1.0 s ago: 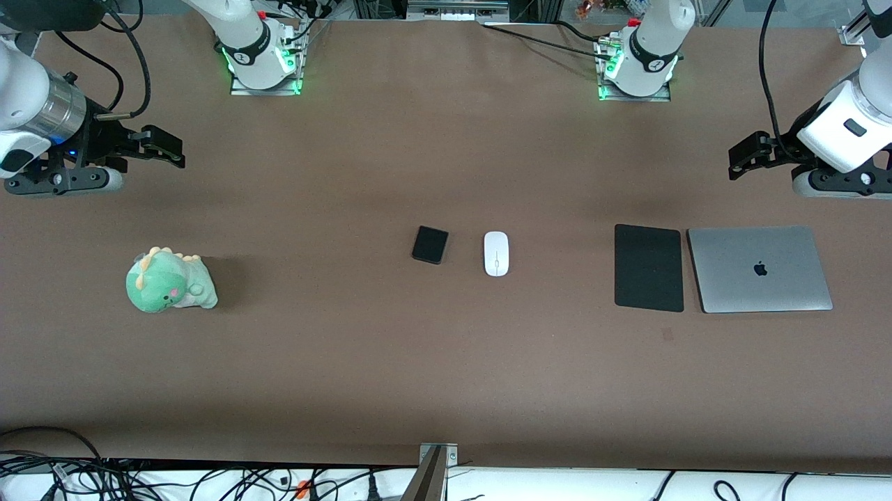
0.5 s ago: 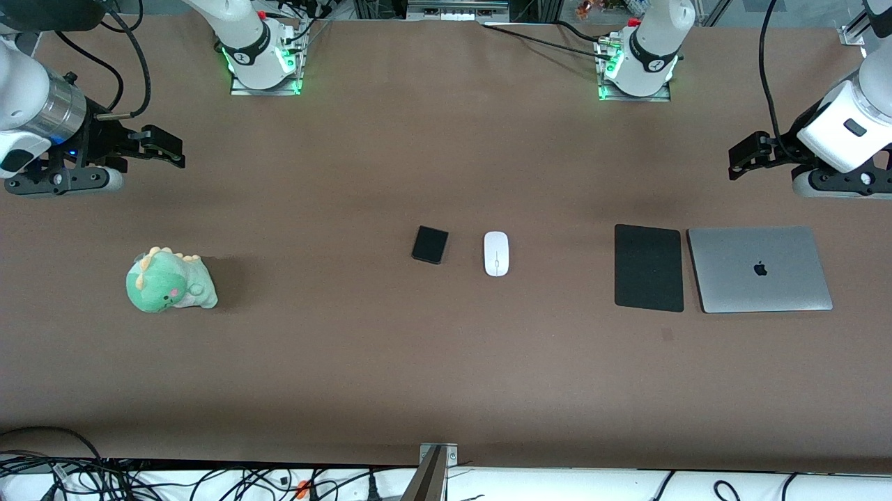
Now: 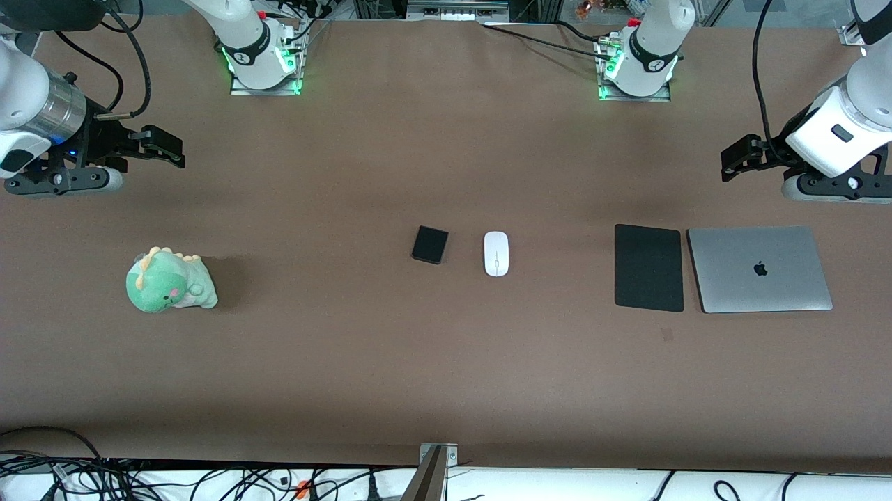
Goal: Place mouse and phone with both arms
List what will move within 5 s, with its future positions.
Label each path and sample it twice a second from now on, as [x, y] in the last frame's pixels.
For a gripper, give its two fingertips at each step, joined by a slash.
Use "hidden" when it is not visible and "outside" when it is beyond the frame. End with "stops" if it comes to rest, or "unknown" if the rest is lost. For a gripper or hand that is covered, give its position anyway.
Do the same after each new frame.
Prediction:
white computer mouse: [496, 253] [496, 253] [496, 253] [496, 253] [496, 253] [496, 253] hidden hidden [646, 271] stops
robot's left gripper: [725, 176]/[782, 178] [709, 175]/[765, 179] [612, 198]/[659, 210] [496, 231]/[538, 237] [477, 250]/[513, 252] [478, 247]/[512, 250] [490, 252]/[513, 253] [593, 251]/[620, 252] [640, 264]/[665, 268] [635, 264]/[658, 269] [635, 263]/[670, 269]
robot's right gripper: [129, 168]/[181, 163] [129, 168]/[181, 163] [130, 169]/[182, 164] [132, 174]/[184, 169] [134, 177]/[186, 173] [141, 186]/[192, 182] [152, 189]/[202, 184] [259, 223]/[303, 226] [366, 238]/[403, 249] [405, 236]/[437, 248] [416, 233]/[448, 244]

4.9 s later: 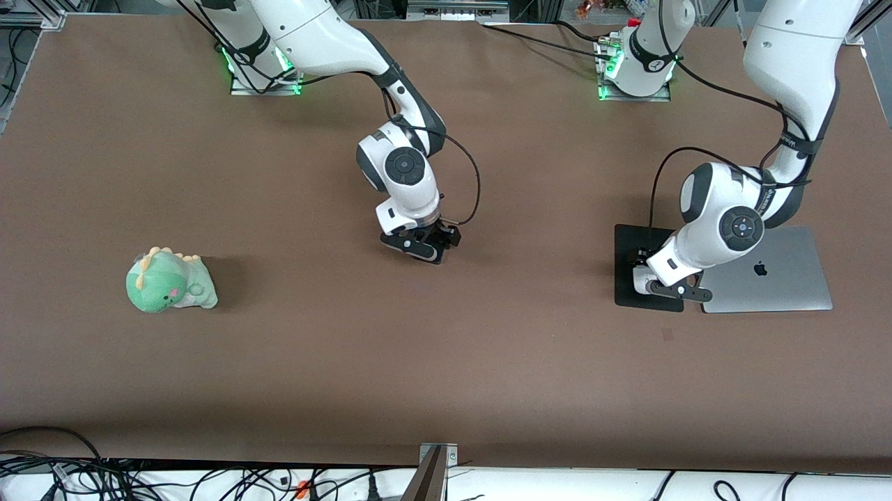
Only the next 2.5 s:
small black phone: [431, 245] [422, 248] [367, 261] [291, 278] [266, 283] [266, 283]
robot's left gripper: [634, 264]/[665, 269] [668, 238]/[713, 247] [722, 207]/[780, 216] [747, 188]/[808, 193] [737, 175]/[796, 180] [738, 175]/[798, 180]
robot's right gripper: [415, 233]/[448, 244] [417, 237]/[444, 245] [351, 255]/[382, 257] [267, 272]/[299, 271] [249, 276]/[282, 275] [233, 263]/[272, 264]

